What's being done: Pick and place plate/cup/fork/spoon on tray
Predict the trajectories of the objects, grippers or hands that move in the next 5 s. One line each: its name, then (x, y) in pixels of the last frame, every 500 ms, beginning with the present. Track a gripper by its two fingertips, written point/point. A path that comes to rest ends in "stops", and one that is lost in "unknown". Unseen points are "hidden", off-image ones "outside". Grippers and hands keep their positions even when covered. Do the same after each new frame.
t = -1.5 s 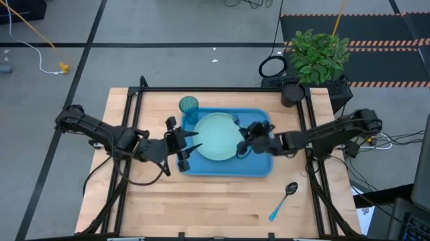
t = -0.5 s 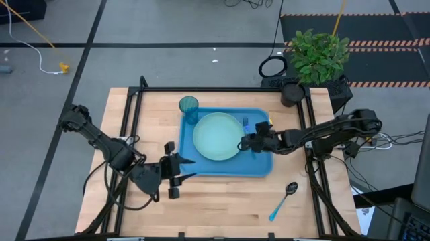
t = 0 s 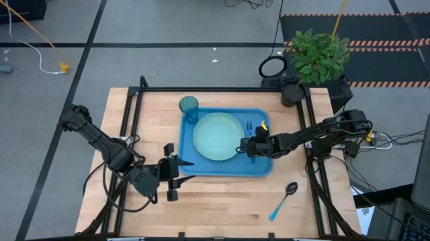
robot's right gripper: (248, 139)/(248, 139) (247, 139)/(248, 139) (247, 138)/(247, 138) (243, 137)/(244, 137) (243, 136)/(244, 137) (244, 135)/(247, 135) (242, 149)/(244, 148) (244, 161)/(245, 158) (245, 157)/(245, 156) stops

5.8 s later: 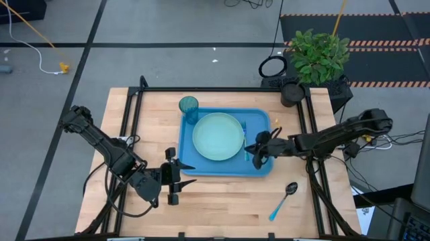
spoon with teal handle: (284, 201) (284, 201) (284, 201) (284, 201) (284, 201) (284, 201) (284, 203) (287, 204) (288, 202) (285, 192) (268, 169)
robot's left gripper: (196, 168)/(196, 179) (195, 171)/(196, 182) (193, 176)/(193, 188) (194, 178)/(194, 189) (193, 179)/(193, 190) (192, 181)/(192, 192) (193, 181)/(193, 193) (193, 181)/(193, 193) (193, 181)/(193, 193) (195, 178)/(195, 189) (200, 168)/(200, 180)
robot's right gripper: (244, 149)/(244, 149) (258, 162)/(258, 162) (273, 200)/(273, 200) (279, 202)/(280, 202) (281, 201)/(287, 201) (282, 198)/(287, 198) (282, 197)/(285, 196) (283, 196)/(284, 196) (283, 196)/(284, 196) (277, 189)/(277, 188) (264, 164)/(264, 164)

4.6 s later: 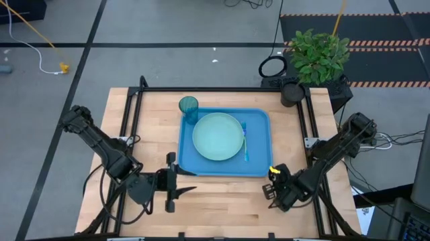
spoon with teal handle: (284, 189) (263, 164) (255, 143) stops
robot's left gripper: (196, 175)/(196, 187) (200, 168)/(200, 179) (199, 169)/(200, 180) (199, 169)/(200, 180) (199, 169)/(200, 180) (200, 172)/(199, 184) stops
robot's right gripper: (274, 186)/(274, 186) (261, 159)/(261, 159) (252, 141)/(252, 141) (251, 136)/(251, 136) (250, 136)/(250, 135) (252, 137)/(252, 137) (252, 137)/(252, 137) (251, 136)/(253, 136) (248, 149)/(250, 148) (252, 158)/(252, 156) (257, 157)/(257, 157)

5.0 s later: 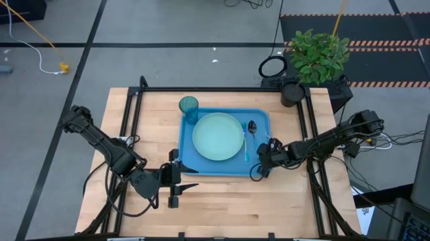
robot's left gripper: (199, 172)/(199, 184) (199, 172)/(199, 184) (198, 172)/(198, 183) (193, 167)/(193, 177) (178, 161)/(179, 172) (179, 165)/(179, 175) (180, 156)/(182, 166) (181, 166)/(181, 166) (180, 162)/(180, 162) (173, 158)/(173, 158) (173, 157)/(173, 158)
robot's right gripper: (257, 157)/(257, 157) (256, 158)/(256, 158) (255, 157)/(255, 157) (253, 153)/(253, 153) (248, 155)/(248, 155) (256, 160)/(256, 160) (264, 158)/(264, 158) (266, 157)/(266, 157) (265, 157)/(265, 157) (267, 153)/(267, 153) (272, 157)/(272, 157)

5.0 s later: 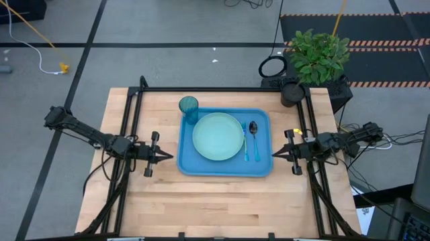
robot's right gripper: (272, 157)/(272, 157) (272, 156)/(272, 156) (270, 148)/(270, 148) stops

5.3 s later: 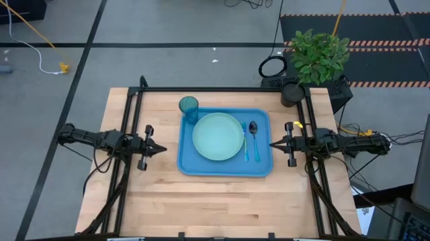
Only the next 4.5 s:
robot's left gripper: (167, 150)/(167, 150) (168, 146)/(168, 146) (168, 150)/(168, 150) (169, 150)/(169, 151) (169, 142)/(169, 142) stops

